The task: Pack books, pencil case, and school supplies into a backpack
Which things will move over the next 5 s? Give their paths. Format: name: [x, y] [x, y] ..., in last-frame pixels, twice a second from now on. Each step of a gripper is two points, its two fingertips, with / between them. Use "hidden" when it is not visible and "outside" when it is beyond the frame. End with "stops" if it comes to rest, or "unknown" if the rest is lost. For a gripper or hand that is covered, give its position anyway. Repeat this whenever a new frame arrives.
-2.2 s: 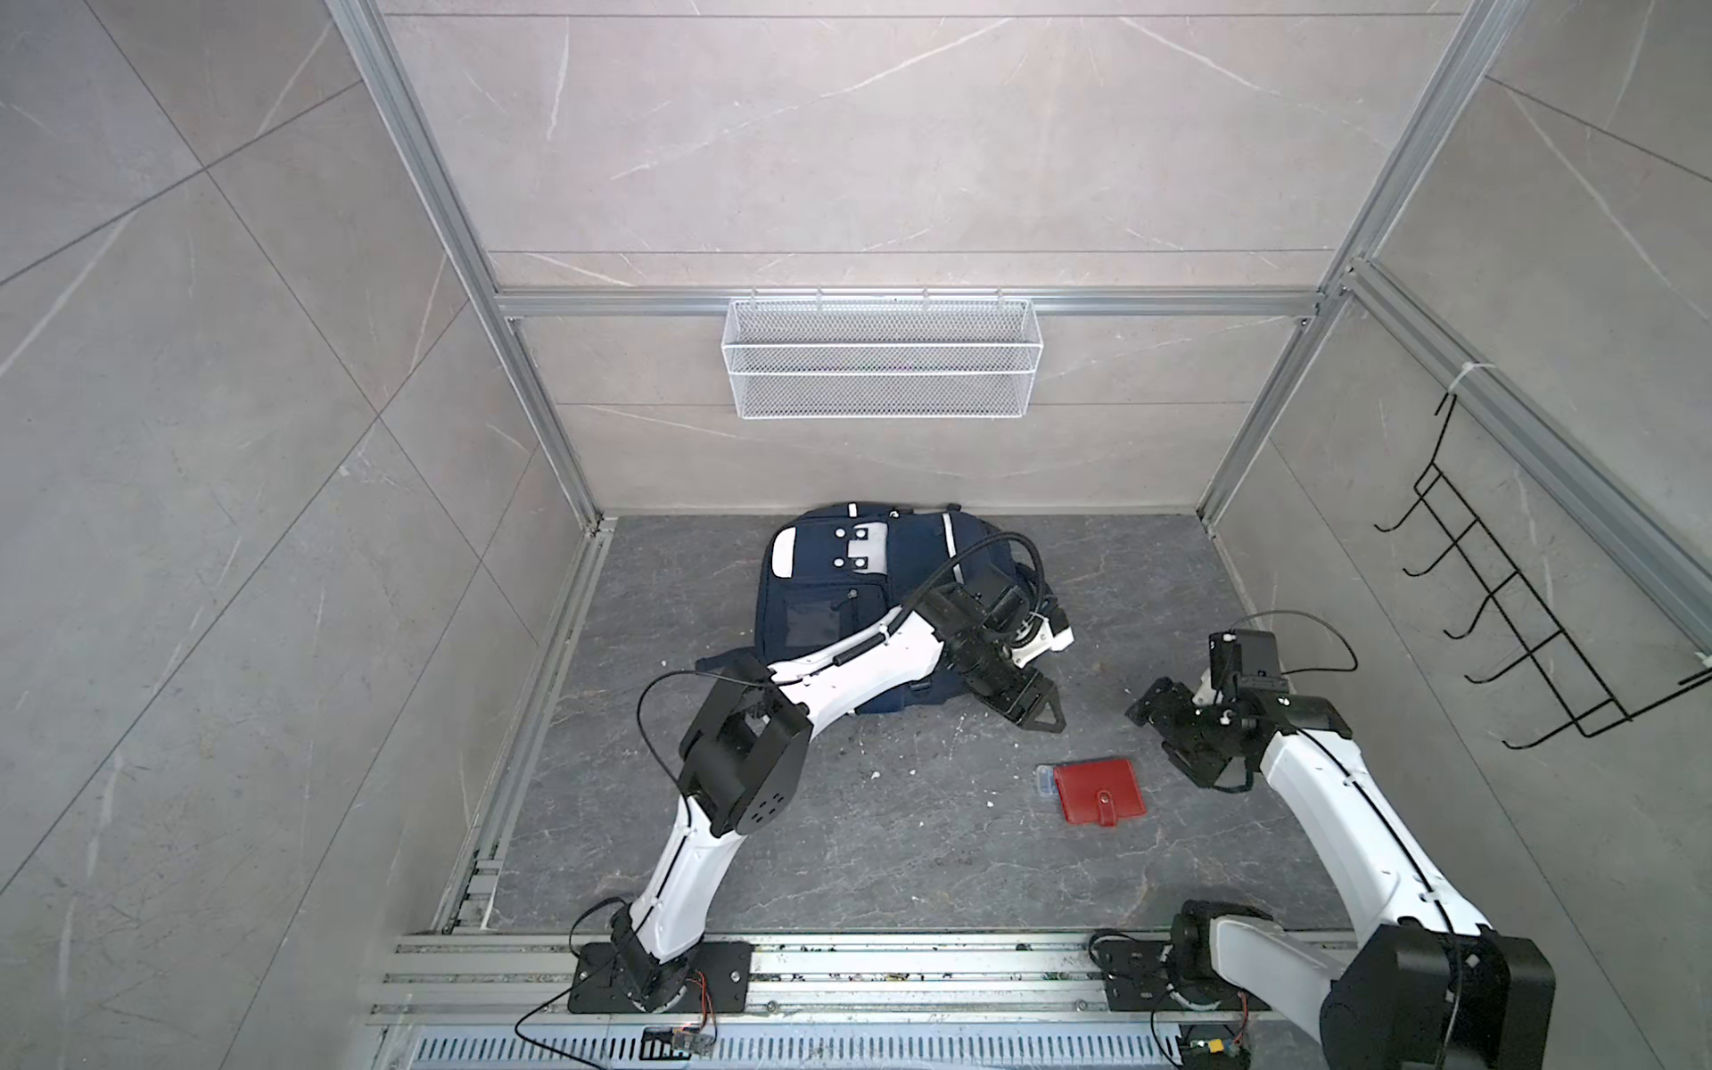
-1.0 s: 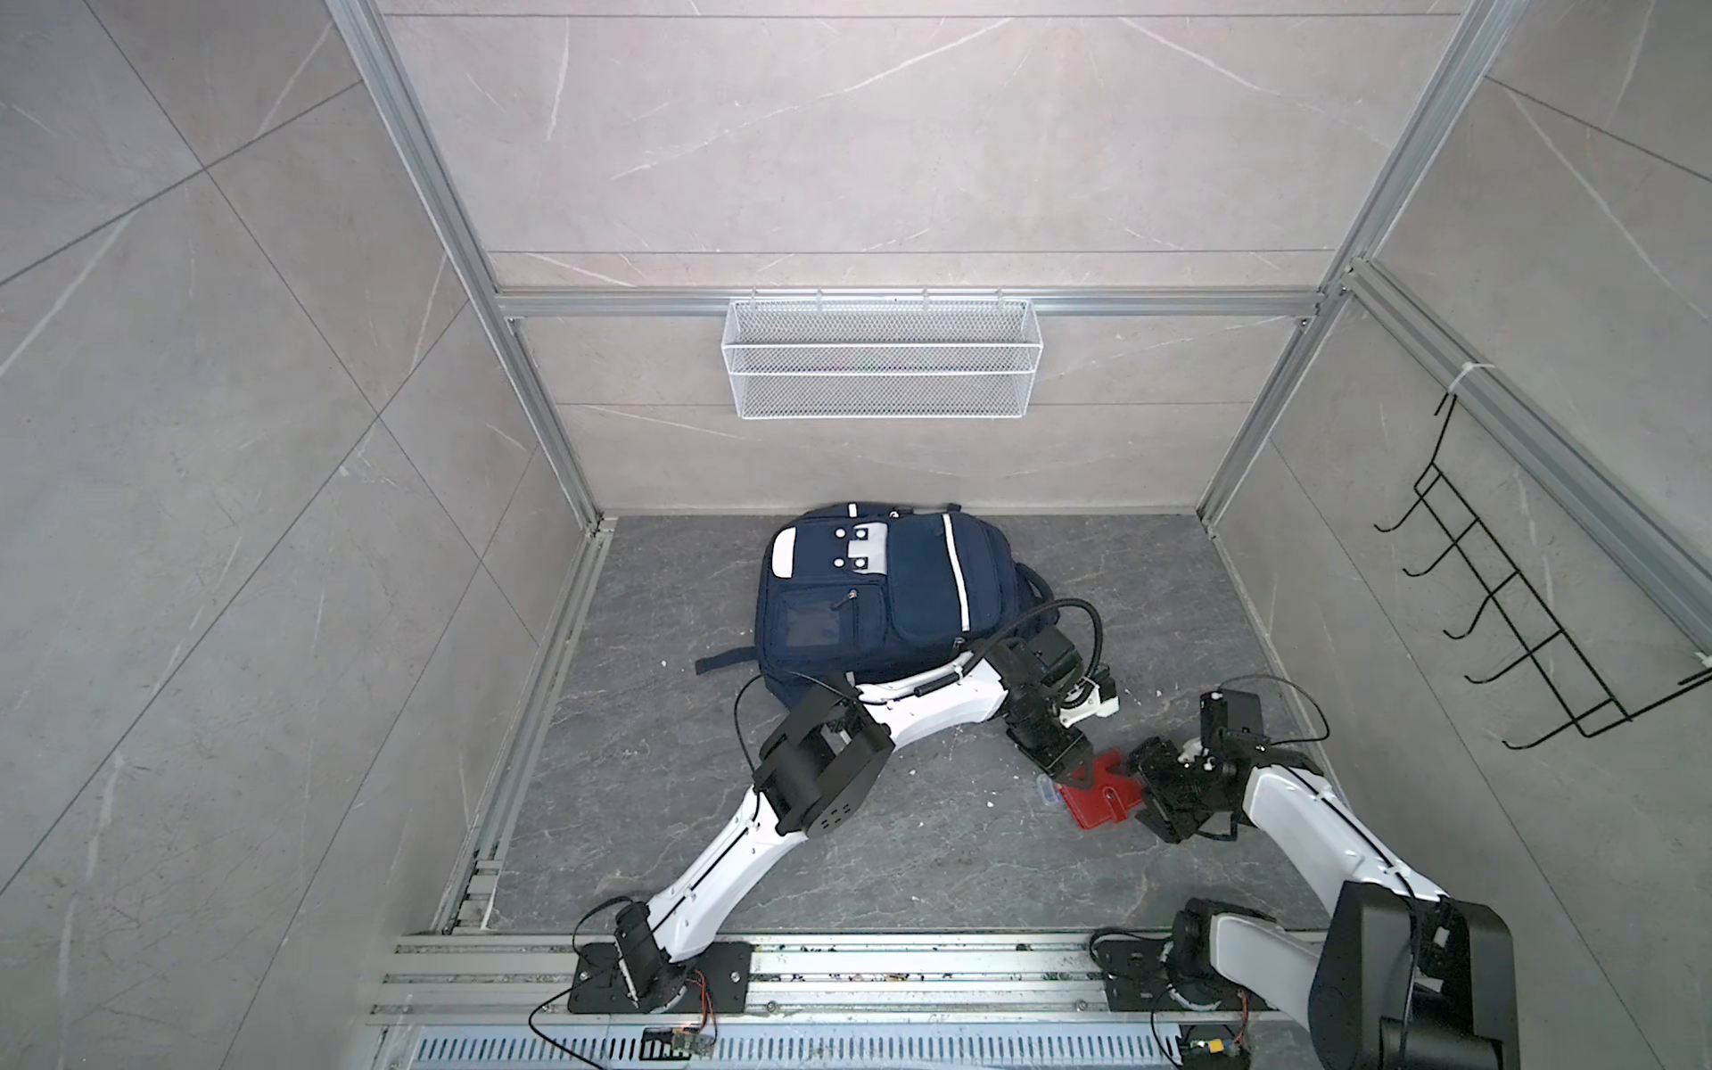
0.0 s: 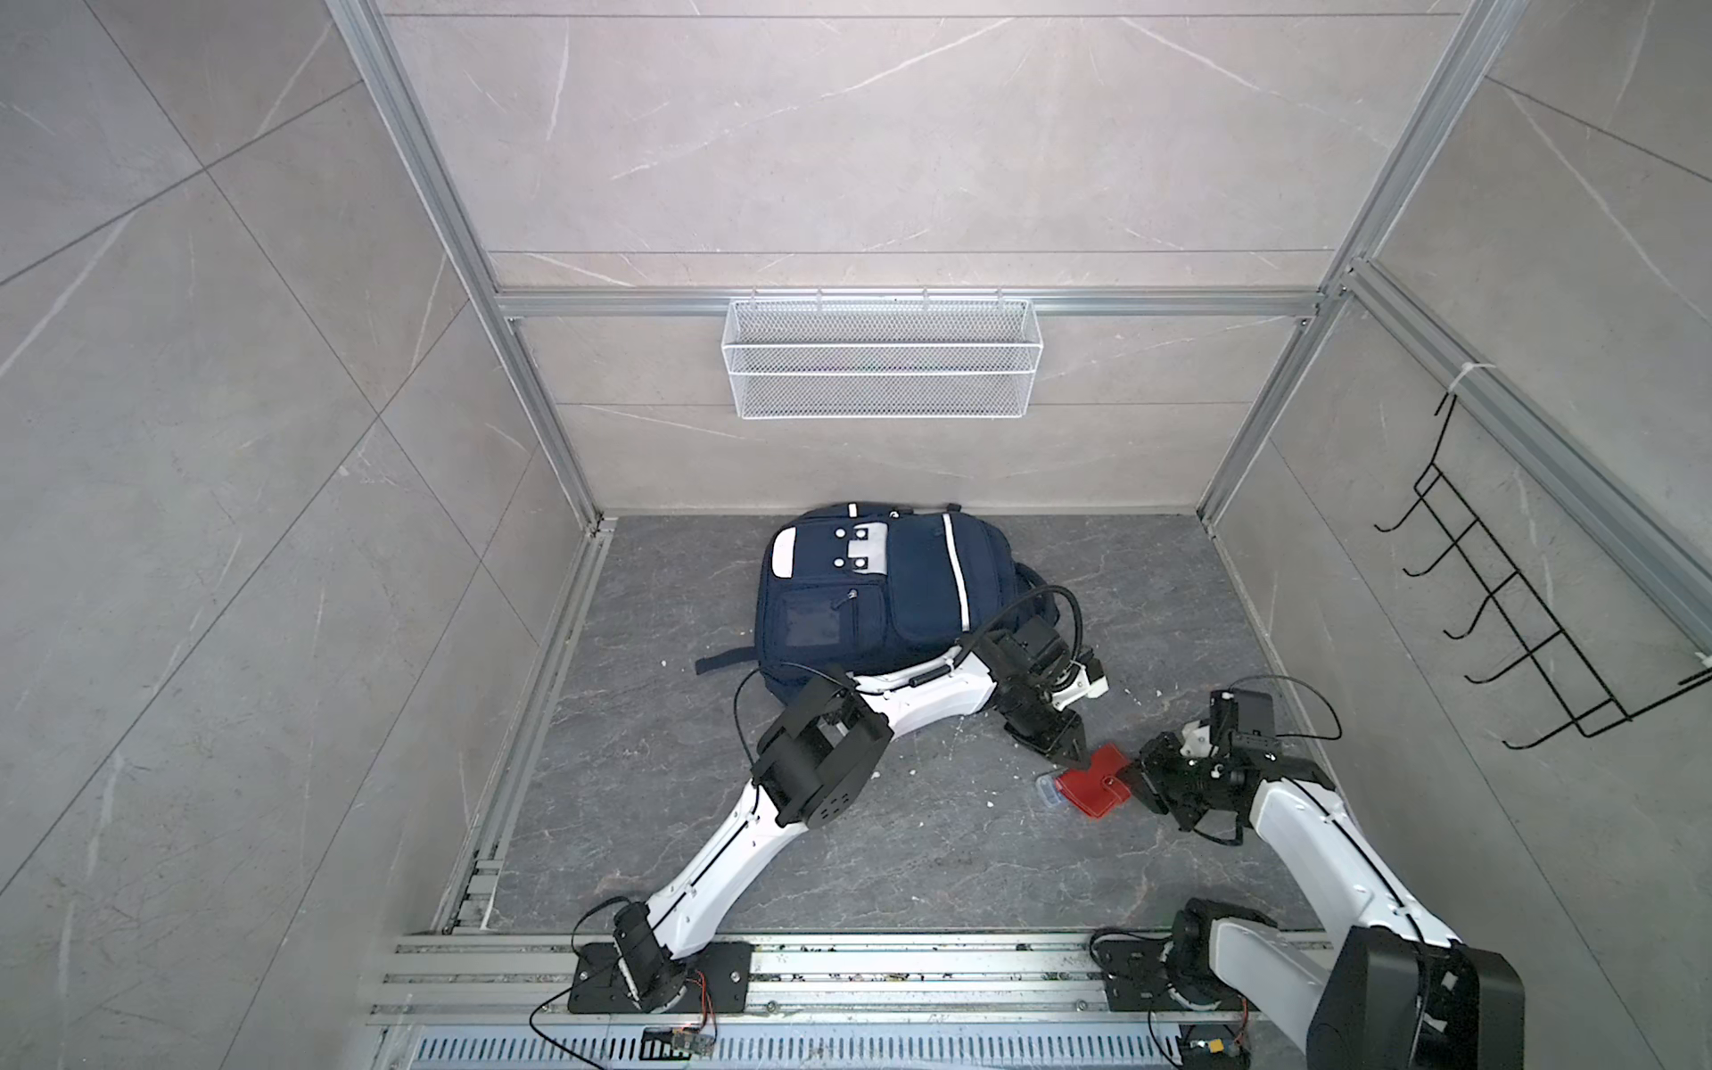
red wallet-like booklet: [1094, 781] [1099, 754] [1046, 637] [992, 599] [982, 587] [988, 578] [1017, 572] [1045, 567] [1063, 571] [1074, 582] [1082, 590]
left gripper: [1078, 770]/[1089, 760] [1067, 730]/[1078, 720] [995, 626]/[1011, 599] [984, 626]/[992, 610] [978, 613]/[982, 598] [970, 601]/[973, 588] [962, 594]/[966, 580] [953, 586]/[958, 573] [954, 588]/[961, 575] [963, 596]/[972, 583] [970, 599]/[982, 586]
right gripper: [1118, 773]/[1129, 789] [1121, 741]/[1129, 754] [1062, 621]/[1065, 631] [1009, 580]/[1011, 591] [1007, 584]/[1011, 595] [1013, 583]/[1018, 594] [1030, 576]/[1034, 587] [1047, 570]/[1050, 580] [1060, 574]/[1064, 584] [1071, 584]/[1076, 595] [1079, 593]/[1085, 603]

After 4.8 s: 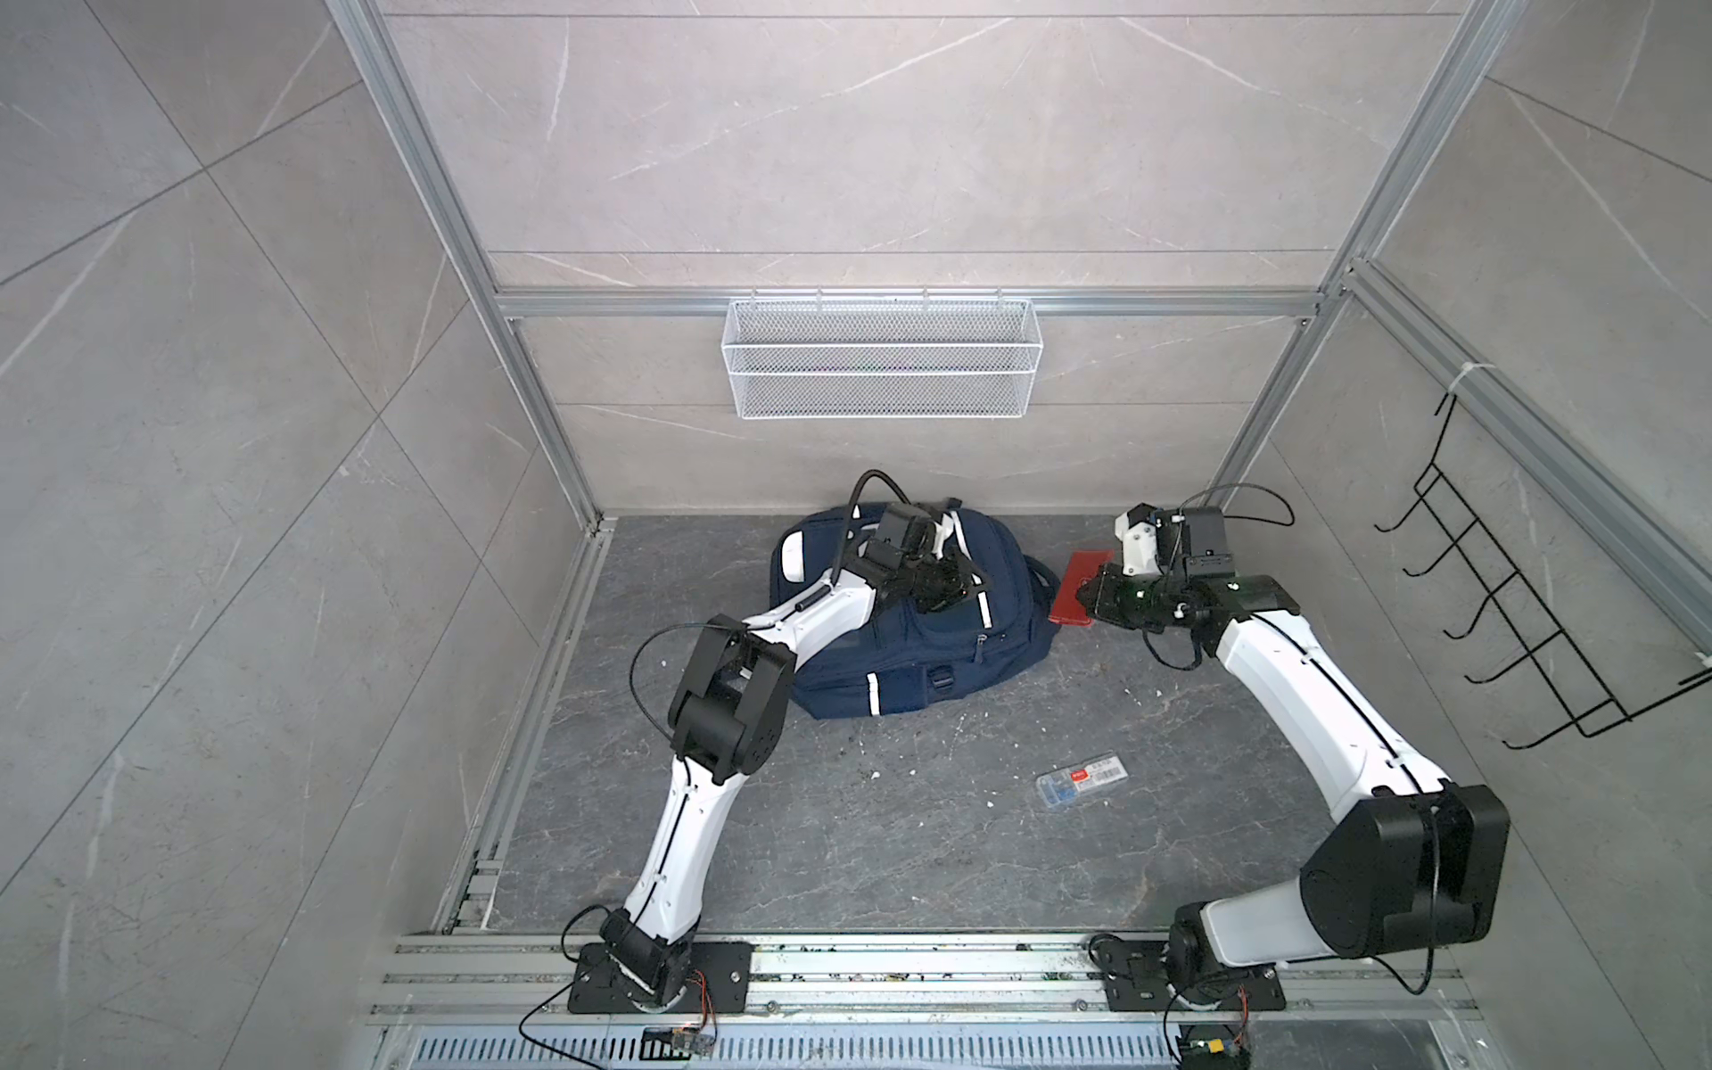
left gripper: [966, 599]/[976, 586] [974, 599]/[987, 586] [974, 599]/[984, 588] [960, 597]/[968, 587] [947, 595]/[952, 587] [935, 593]/[938, 585] stops
right gripper: [1078, 591]/[1083, 602] [1081, 594]/[1087, 605] [1076, 596]/[1081, 607] [1037, 595]/[1043, 607] [999, 595]/[1004, 607] [966, 593]/[972, 607] [956, 591]/[961, 605] [968, 587]/[976, 609] [973, 590]/[986, 616] [1016, 628]/[1017, 661] [1050, 689]/[1078, 733]

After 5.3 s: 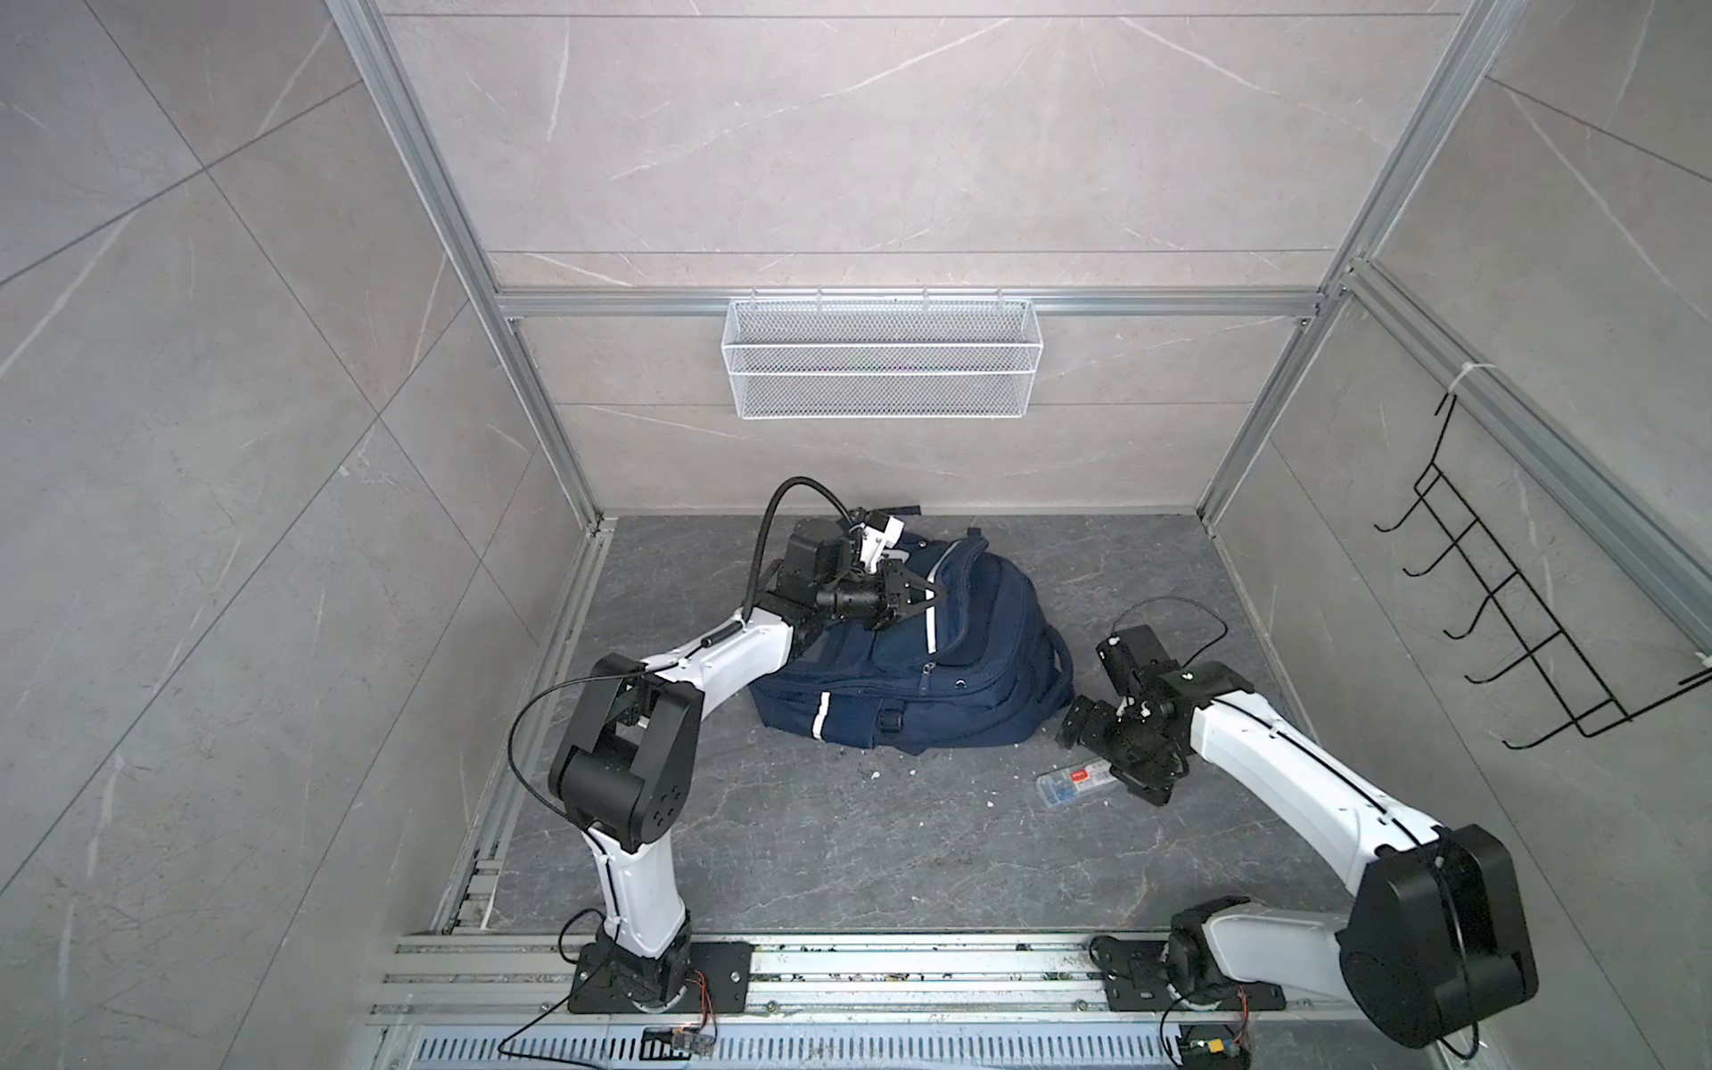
small clear plastic stationery case: [1081, 781] [1080, 781] [1077, 782] [1078, 786] [1084, 792] [1082, 781] [1058, 701] [1008, 636] [971, 629] hidden hidden
right gripper: [1067, 728]/[1118, 778] [1056, 728]/[1117, 784] [1053, 733]/[1114, 785] [1061, 746]/[1111, 785] [1073, 758]/[1107, 782] [1075, 750]/[1101, 768] [1054, 670]/[1077, 686] [1005, 604]/[1026, 620] [962, 594]/[980, 611] stops

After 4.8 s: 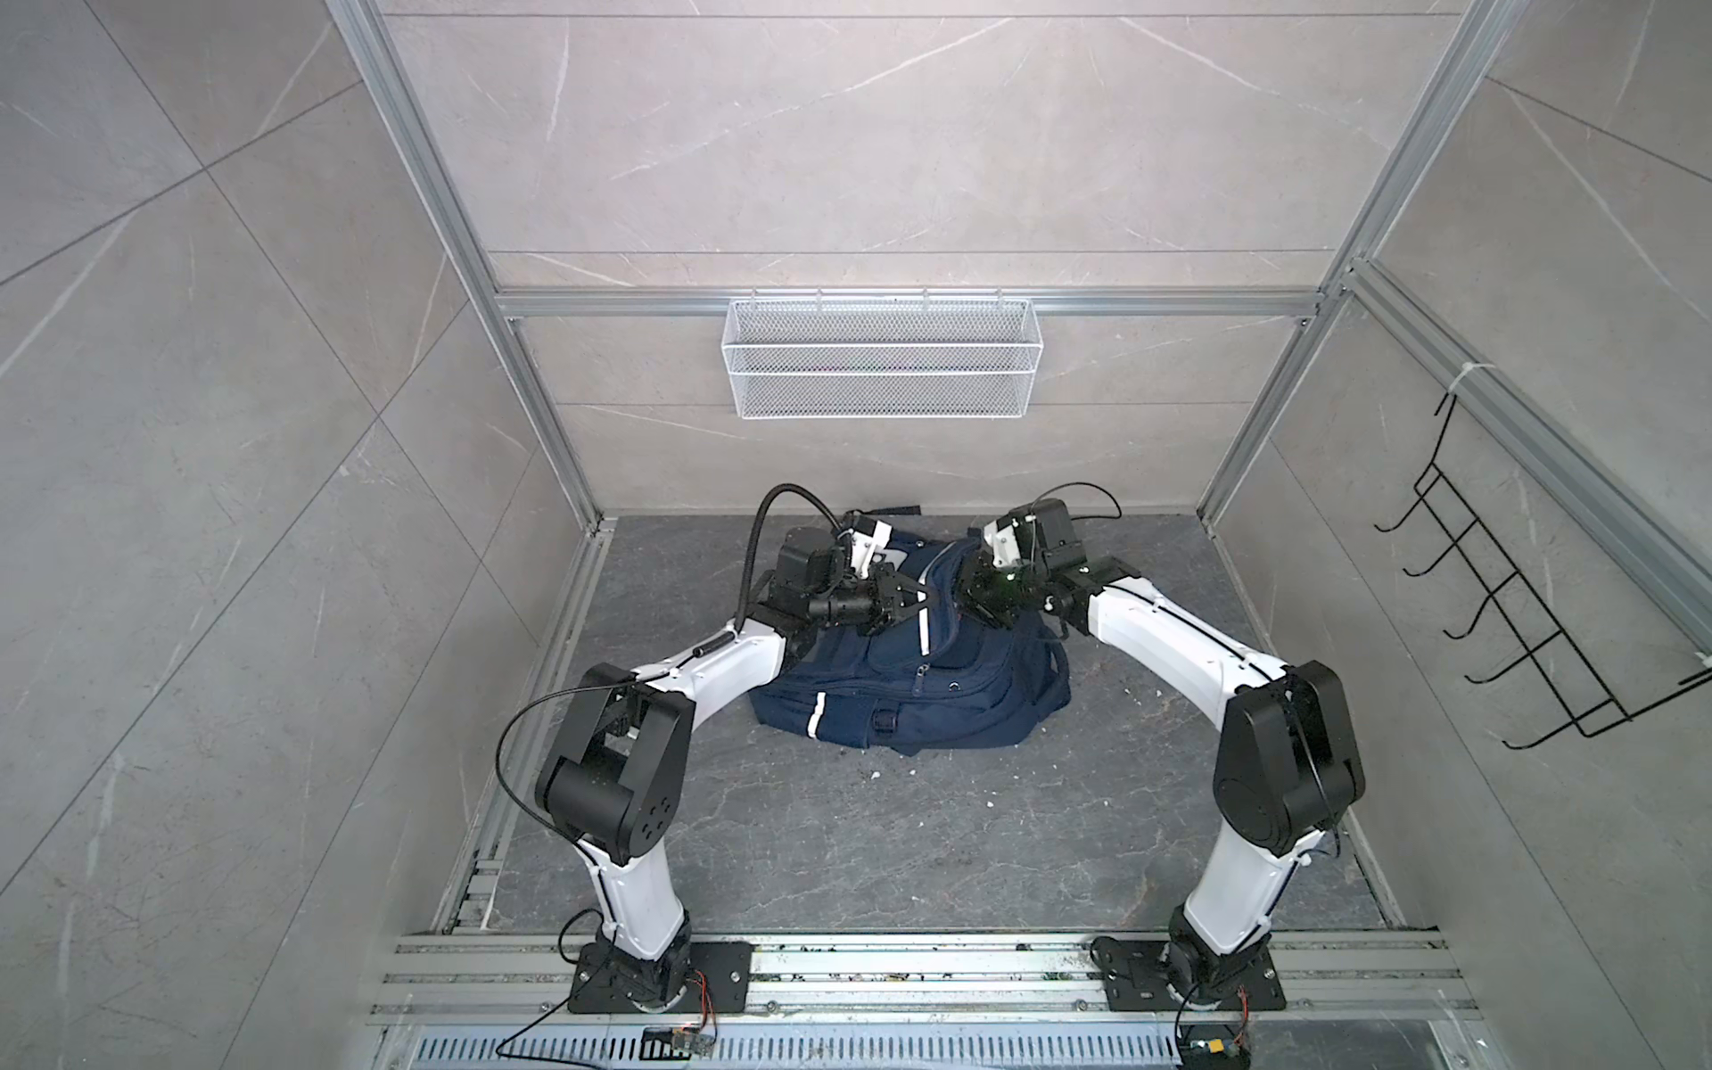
left gripper: [923, 605]/[926, 597] [923, 605]/[926, 597] [923, 605]/[926, 597] [919, 623]/[926, 611] [893, 667]/[909, 648] [872, 689]/[892, 668] [879, 671]/[900, 647] [877, 663]/[897, 641] [875, 663]/[892, 644] [883, 650]/[897, 634] [897, 629]/[908, 615]
right gripper: [955, 591]/[971, 615] [960, 586]/[979, 615] [971, 599]/[992, 626] [973, 632]/[994, 656] [976, 653]/[996, 672] [984, 666]/[1000, 682] [982, 666]/[998, 682] [976, 664]/[991, 682] [968, 666]/[982, 680] [960, 671]/[973, 682] [956, 678]/[967, 687]

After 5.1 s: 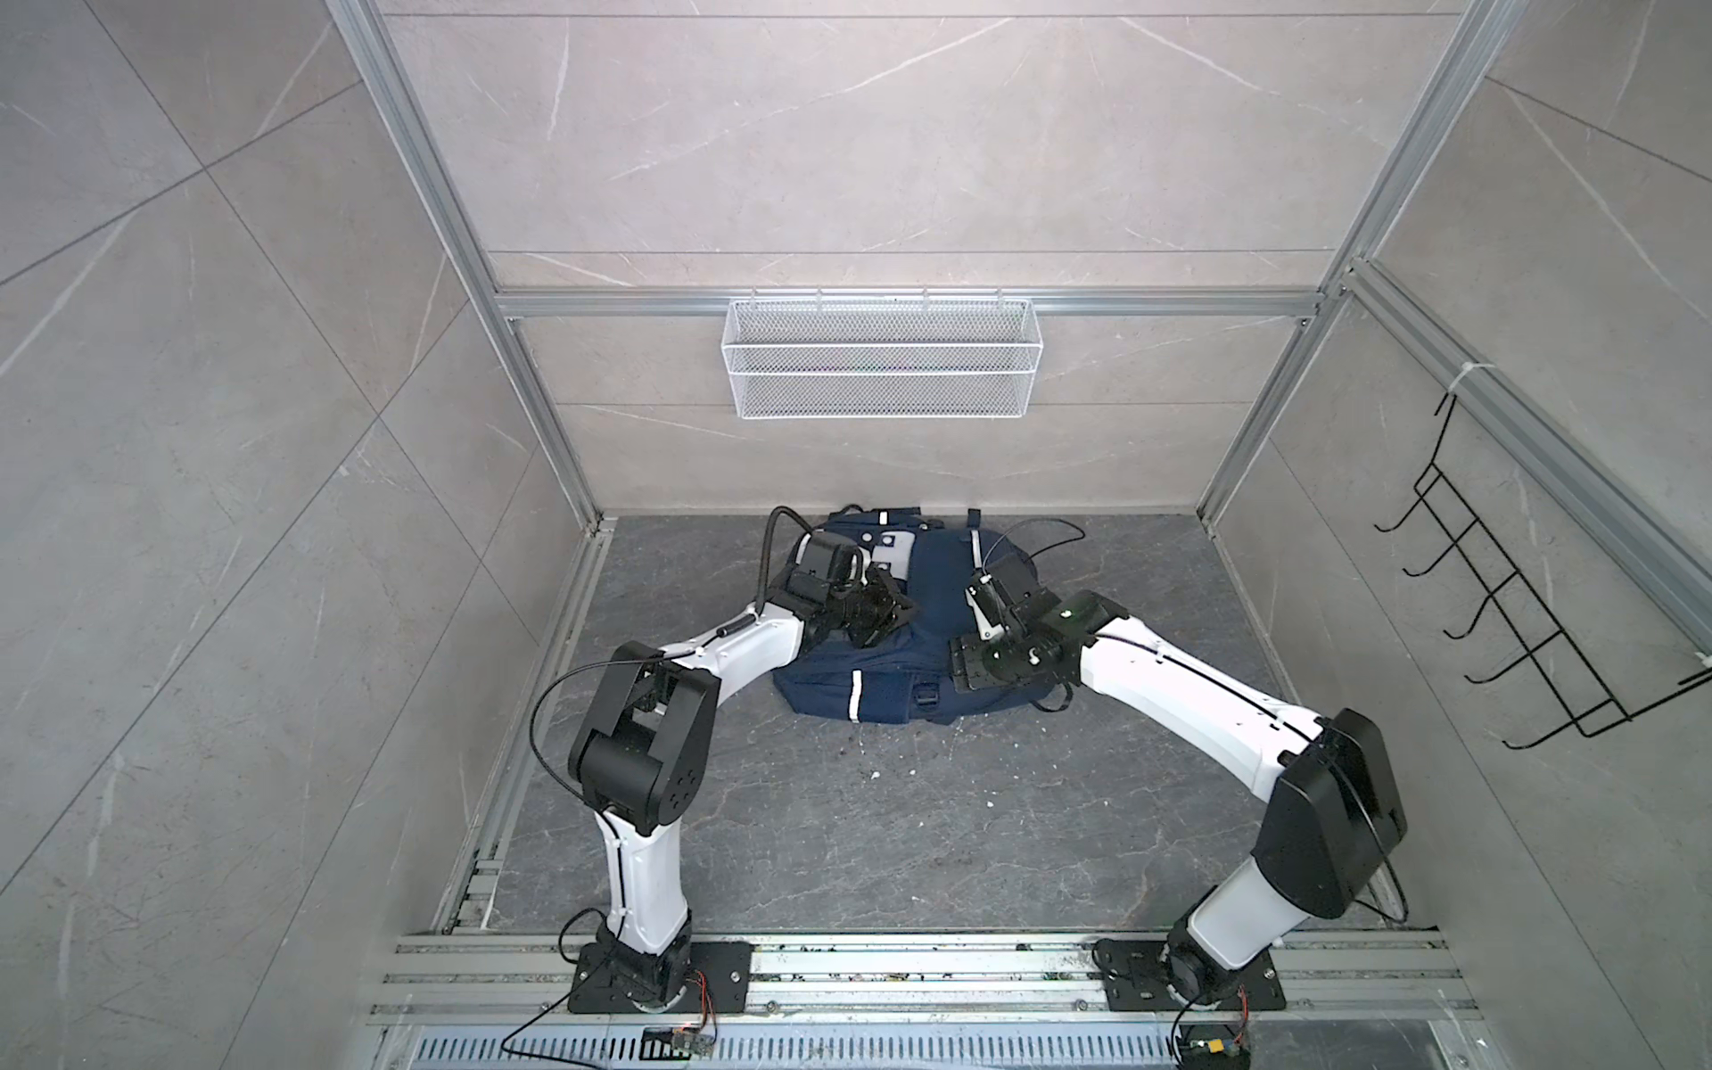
navy blue backpack: [912, 618] [912, 616] [908, 619] [899, 628] [886, 639] [867, 654] [860, 659] [860, 662] [856, 666] [861, 668] [871, 665]
left gripper: [899, 626]/[909, 613] [899, 626]/[909, 613] [891, 632]/[902, 618] [874, 636]/[883, 623] [834, 654]/[842, 641] [813, 698]/[825, 683] [807, 706]/[820, 690] [792, 684]/[804, 667] [774, 650]/[785, 634] [795, 666]/[807, 651] [810, 682]/[823, 666]
right gripper: [955, 679]/[966, 687] [953, 671]/[964, 679] [970, 681]/[981, 689] [984, 675]/[995, 685] [956, 687]/[966, 698] [897, 716]/[908, 727] [896, 711]/[907, 721] [941, 686]/[951, 696] [934, 700]/[945, 711] [912, 715]/[923, 725] [901, 721]/[912, 731]

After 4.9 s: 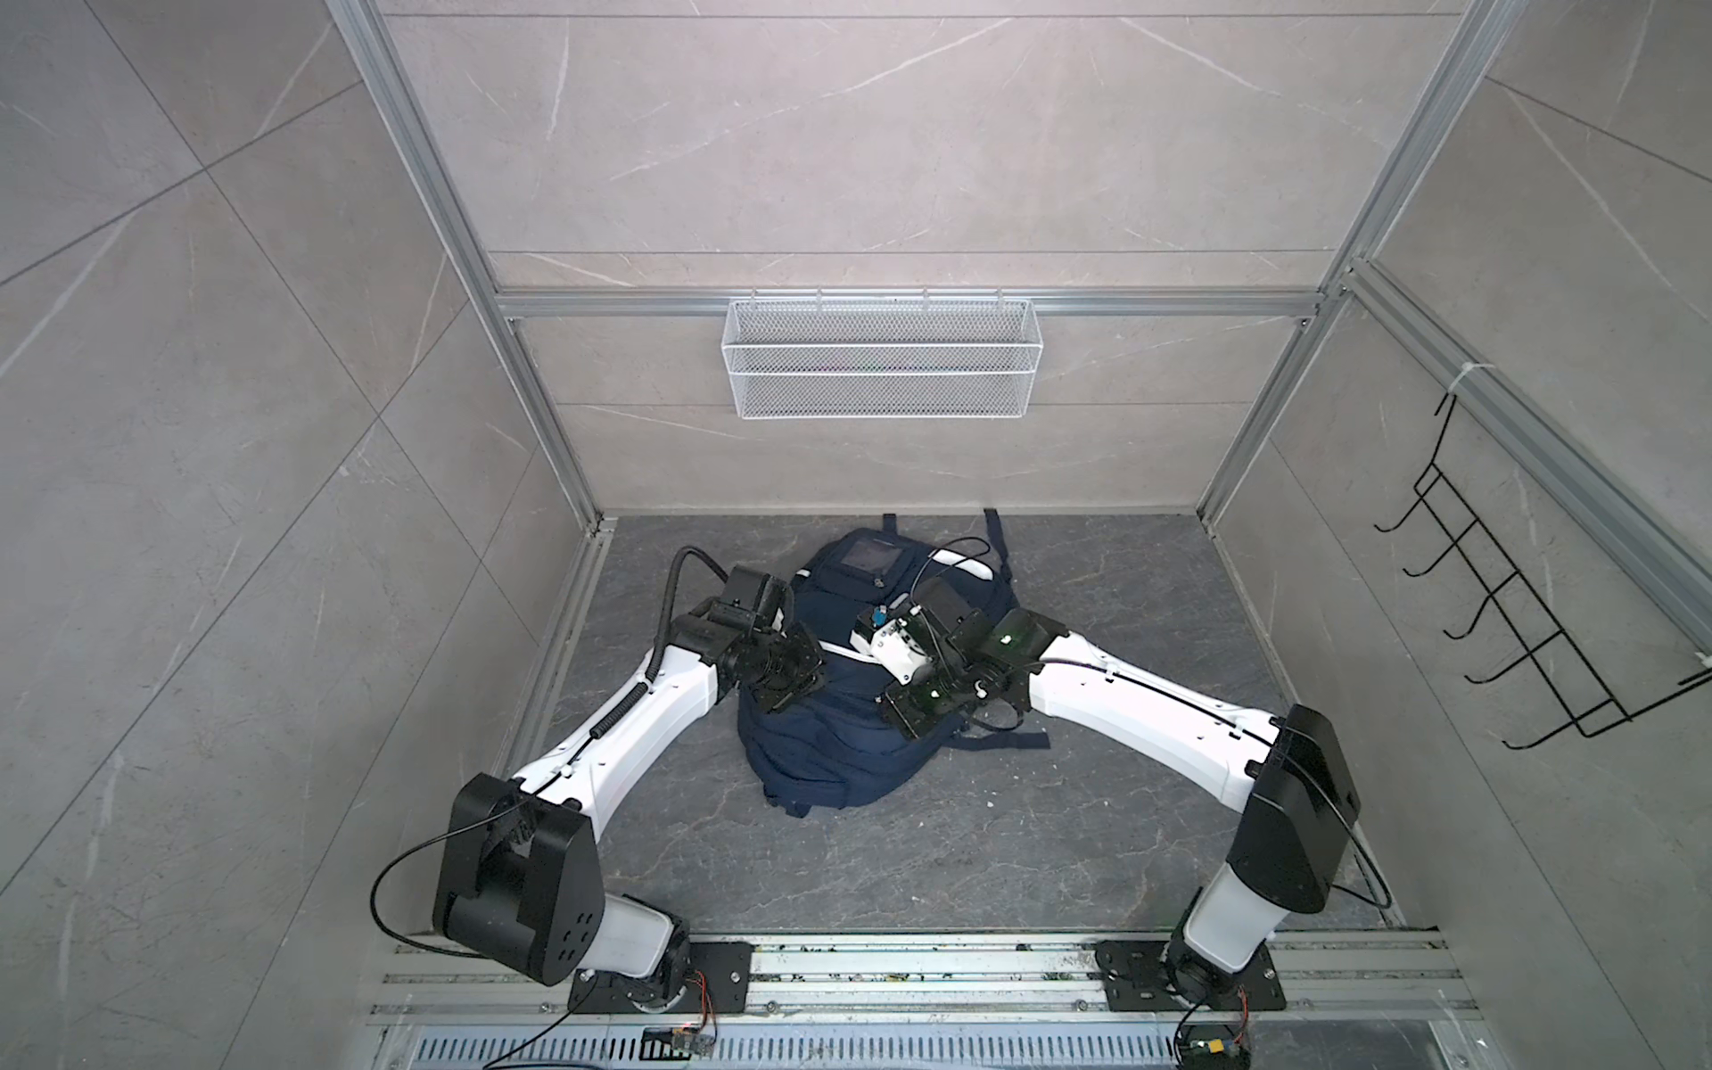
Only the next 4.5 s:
navy blue backpack: [869, 666] [880, 655] [877, 653] [877, 653] [877, 653] [882, 657] [893, 666] [899, 685] stops
left gripper: [810, 685]/[824, 669] [808, 663]/[819, 650] [816, 669]/[827, 655] [799, 667]/[811, 651] [744, 629]/[762, 605] [758, 632]/[778, 610] [800, 682]/[816, 658] [816, 717]/[837, 695] [792, 671]/[808, 645] [761, 676]/[766, 651]
right gripper: [896, 725]/[907, 736] [934, 693]/[944, 704] [952, 666]/[963, 677] [966, 666]/[980, 678] [1006, 623]/[1022, 645] [1010, 626]/[1026, 650] [995, 631]/[1011, 655] [998, 618]/[1014, 645] [1017, 599]/[1033, 629] [1068, 619]/[1073, 649]

